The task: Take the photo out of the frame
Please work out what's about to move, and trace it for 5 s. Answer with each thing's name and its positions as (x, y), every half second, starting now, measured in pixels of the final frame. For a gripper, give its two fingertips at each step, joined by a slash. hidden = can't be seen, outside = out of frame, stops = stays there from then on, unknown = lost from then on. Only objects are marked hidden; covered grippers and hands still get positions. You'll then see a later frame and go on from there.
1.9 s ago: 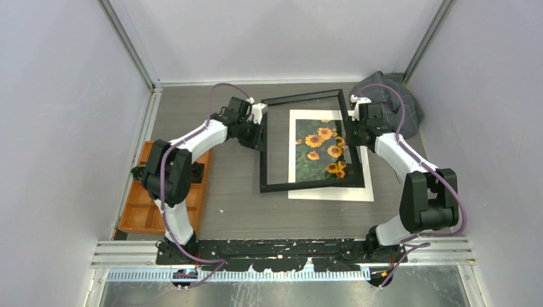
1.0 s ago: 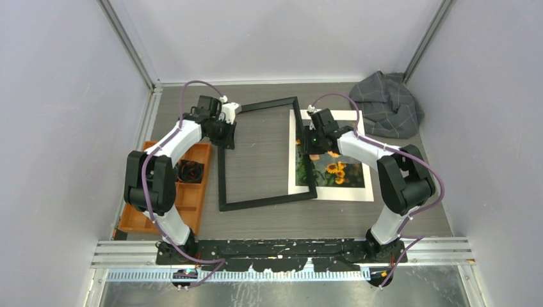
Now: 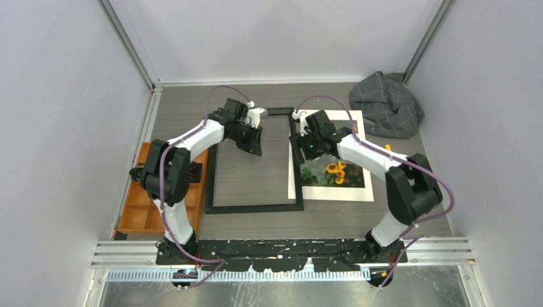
robot's left gripper: (259, 153)/(262, 154) (288, 157)/(292, 157) (288, 158)/(295, 158) (285, 158)/(293, 159) (290, 159)/(297, 159) stops
robot's right gripper: (296, 159)/(310, 153) (354, 141)/(370, 146) (358, 151)/(373, 159) (357, 147)/(369, 156) (357, 143)/(366, 153) (360, 140)/(366, 145) (363, 150)/(366, 150) (356, 150)/(371, 158) (360, 146)/(379, 154) (360, 143)/(377, 152) (359, 131)/(372, 142)

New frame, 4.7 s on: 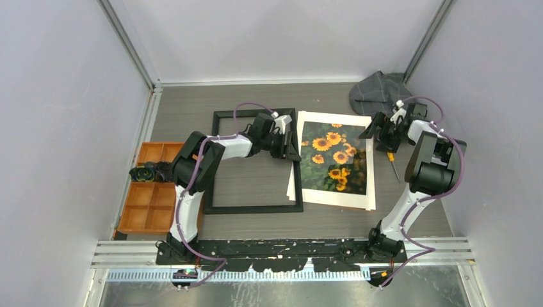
robot's left gripper: (294, 159)/(301, 160) (294, 159)/(301, 160) (294, 159)/(301, 160) (293, 160)/(300, 160) (290, 160)/(298, 160) (288, 159)/(296, 159) (280, 153)/(291, 154) (288, 153)/(298, 154) (297, 156)/(307, 156) (294, 155)/(306, 158) (286, 149)/(300, 156)
robot's right gripper: (359, 138)/(375, 149) (360, 130)/(371, 141) (366, 135)/(371, 140) (370, 134)/(370, 134) (370, 139)/(370, 139) (370, 141)/(370, 141) (372, 141)/(372, 141) (372, 140)/(376, 145) (373, 143)/(379, 151) (374, 142)/(380, 150) (368, 128)/(377, 133)

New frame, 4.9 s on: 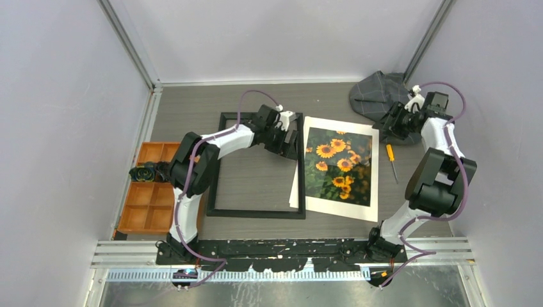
black picture frame: (259, 165) (259, 165) (259, 165) (259, 165) (259, 165) (256, 165) (246, 166) stops
orange compartment tray: (165, 187) (165, 187) (165, 187) (165, 187) (165, 187) (164, 187) (158, 187) (154, 187) stops
robot's left gripper: (283, 152)/(297, 158) (303, 151)/(315, 159) (302, 158)/(313, 167) (309, 159)/(319, 166) (308, 163)/(320, 172) (306, 164)/(314, 174) (296, 169)/(303, 178) (291, 164)/(301, 174) (297, 157)/(308, 166) (294, 155)/(306, 164) (299, 154)/(311, 166)
robot's right gripper: (373, 128)/(382, 133) (356, 136)/(365, 141) (353, 144)/(362, 148) (351, 155)/(359, 160) (352, 155)/(359, 160) (352, 155)/(360, 160) (352, 155)/(360, 160) (357, 149)/(369, 157) (377, 140)/(389, 149) (373, 147)/(384, 156) (372, 152)/(383, 160)

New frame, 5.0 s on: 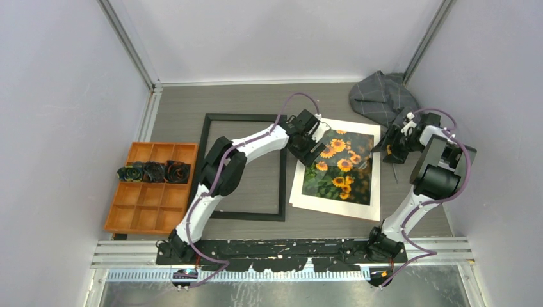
white mat with clear pane: (339, 168) (339, 167) (339, 166) (339, 165) (339, 165) (339, 155) (328, 126) (305, 93) (268, 97) (263, 134) (259, 156)
robot's left gripper: (299, 154)/(311, 166) (300, 155)/(311, 167) (300, 155)/(311, 167) (300, 155)/(311, 167) (300, 155)/(311, 167) (298, 140)/(312, 154) (223, 127)/(242, 135) (186, 132)/(206, 134) (178, 134)/(198, 134) stops
robot's right gripper: (372, 151)/(383, 160) (370, 149)/(379, 157) (371, 146)/(378, 153) (368, 147)/(372, 153) (369, 153)/(369, 154) (373, 137)/(373, 137) (351, 102)/(351, 102) (319, 76)/(319, 76) (299, 80)/(299, 80) (296, 132)/(296, 132) (287, 145)/(287, 145)

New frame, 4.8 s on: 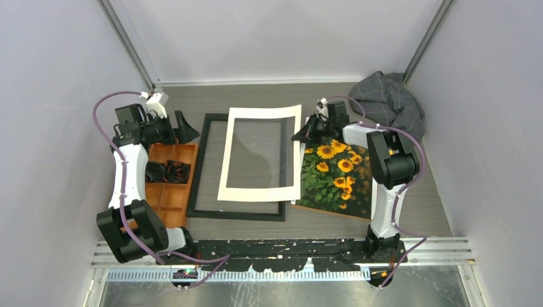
white mat with clear pane: (260, 153) (257, 158) (254, 162) (254, 162) (254, 162) (251, 162) (248, 163) stops
robot's left gripper: (180, 134)/(198, 133) (181, 133)/(199, 133) (183, 133)/(200, 132) (251, 118)/(267, 129) (306, 147)/(321, 160) (300, 158)/(315, 172) (294, 165)/(310, 178) (301, 176)/(316, 182) (304, 175)/(320, 179) (304, 178)/(319, 180) (303, 173)/(315, 169)
robot's right gripper: (292, 140)/(292, 140) (283, 144)/(285, 146) (293, 132)/(311, 131) (359, 126)/(378, 135) (367, 137)/(384, 148) (365, 137)/(382, 149) (364, 137)/(380, 149) (364, 141)/(381, 153) (362, 148)/(379, 161) stops

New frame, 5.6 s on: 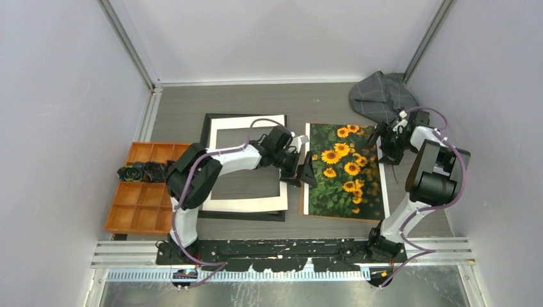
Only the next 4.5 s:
sunflower photo: (344, 170) (344, 170) (344, 170) (345, 172) (345, 172) (345, 172) (345, 172) (345, 170) (340, 162) (330, 159)
robot's left gripper: (301, 186)/(317, 185) (303, 199)/(319, 197) (302, 202)/(320, 200) (306, 205)/(323, 201) (308, 206)/(323, 200) (307, 203)/(321, 195) (309, 195)/(321, 187) (314, 180)/(320, 176) (313, 170)/(313, 170) (303, 158)/(303, 158)

